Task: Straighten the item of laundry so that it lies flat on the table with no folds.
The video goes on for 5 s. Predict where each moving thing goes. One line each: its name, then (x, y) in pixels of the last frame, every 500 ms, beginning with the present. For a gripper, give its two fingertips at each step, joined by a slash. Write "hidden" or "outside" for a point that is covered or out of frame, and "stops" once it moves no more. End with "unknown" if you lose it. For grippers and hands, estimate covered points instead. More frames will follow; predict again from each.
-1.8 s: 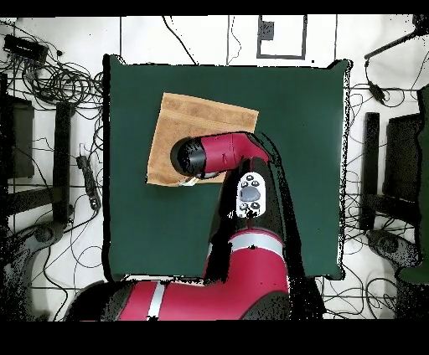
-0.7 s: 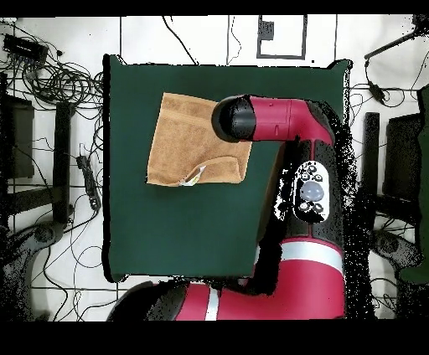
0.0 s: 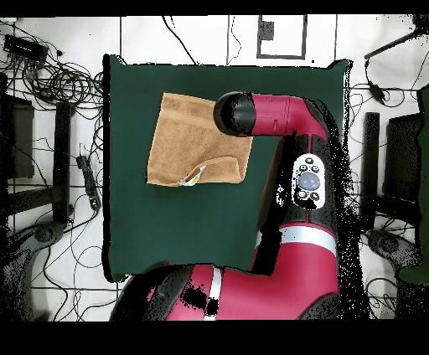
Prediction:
gripper: (247, 104)/(261, 104) (242, 114)/(256, 114) (240, 111)/(254, 112) (237, 104)/(251, 105) (234, 102)/(248, 104) (233, 102)/(246, 105) (232, 102)/(246, 105) (232, 103)/(246, 106) (231, 106)/(245, 109) (230, 113)/(243, 115) (227, 120)/(241, 122)

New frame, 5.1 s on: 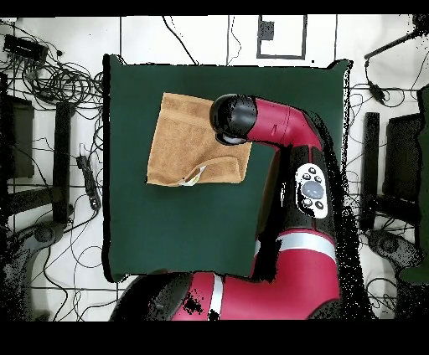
gripper: (227, 120)/(241, 122) (231, 119)/(245, 121) (228, 119)/(242, 121) (220, 120)/(234, 122) (220, 120)/(234, 122) (221, 119)/(235, 121) (219, 120)/(233, 122) (216, 131)/(228, 134) (210, 133)/(222, 138) (211, 133)/(223, 138) (211, 129)/(223, 135)

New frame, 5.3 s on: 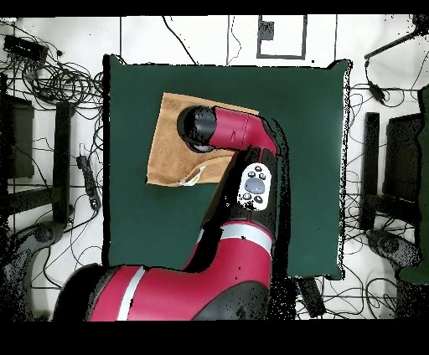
gripper: (211, 129)/(223, 135) (215, 129)/(227, 134) (225, 116)/(238, 122) (228, 112)/(242, 118) (227, 116)/(241, 123) (222, 123)/(236, 130) (219, 126)/(233, 132) (219, 124)/(233, 131) (221, 125)/(235, 132) (224, 126)/(238, 133) (224, 126)/(239, 133)

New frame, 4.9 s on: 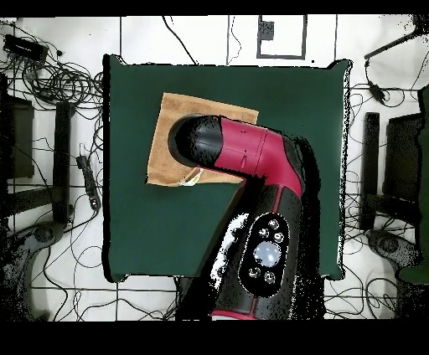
gripper: (224, 126)/(239, 133) (225, 128)/(239, 135) (228, 131)/(242, 137) (239, 130)/(253, 137) (240, 129)/(254, 136) (239, 132)/(252, 139) (234, 139)/(246, 145) (227, 144)/(238, 150) (221, 143)/(233, 149) (218, 142)/(230, 148) (216, 142)/(228, 150)

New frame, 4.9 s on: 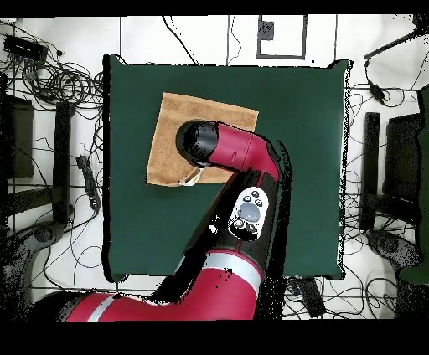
gripper: (217, 142)/(228, 149) (215, 141)/(225, 150) (211, 138)/(220, 148) (210, 139)/(218, 149) (213, 144)/(221, 154) (210, 144)/(217, 156) (203, 147)/(209, 158) (202, 148)/(208, 160) (201, 145)/(207, 157) (200, 140)/(206, 153) (200, 140)/(206, 152)

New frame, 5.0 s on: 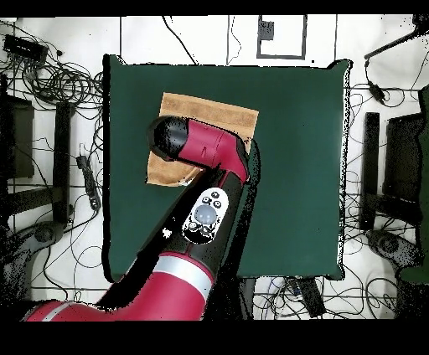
gripper: (200, 140)/(206, 153) (200, 143)/(206, 155) (202, 143)/(208, 155) (203, 137)/(208, 150) (199, 126)/(204, 141) (199, 102)/(204, 117) (205, 89)/(211, 105) (211, 89)/(216, 104) (205, 95)/(211, 109) (199, 112)/(205, 124) (197, 129)/(202, 141)

